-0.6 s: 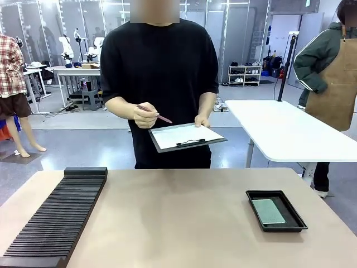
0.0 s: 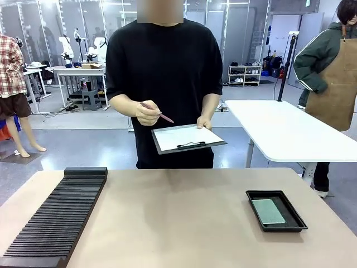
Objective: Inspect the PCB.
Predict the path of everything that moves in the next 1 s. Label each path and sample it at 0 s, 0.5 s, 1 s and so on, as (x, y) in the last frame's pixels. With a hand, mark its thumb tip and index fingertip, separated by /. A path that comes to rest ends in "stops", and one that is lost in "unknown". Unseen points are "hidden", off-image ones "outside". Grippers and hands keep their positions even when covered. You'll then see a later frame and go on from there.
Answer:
clipboard with white paper: (187, 138) (180, 131) (182, 126)
pink pen: (157, 112) (164, 111) (167, 112)
hand on the left: (157, 111)/(161, 113) (165, 107)/(168, 112) (172, 114)/(169, 120)
hand on the right: (199, 128)/(202, 133) (197, 122)/(197, 132) (200, 120)/(199, 129)

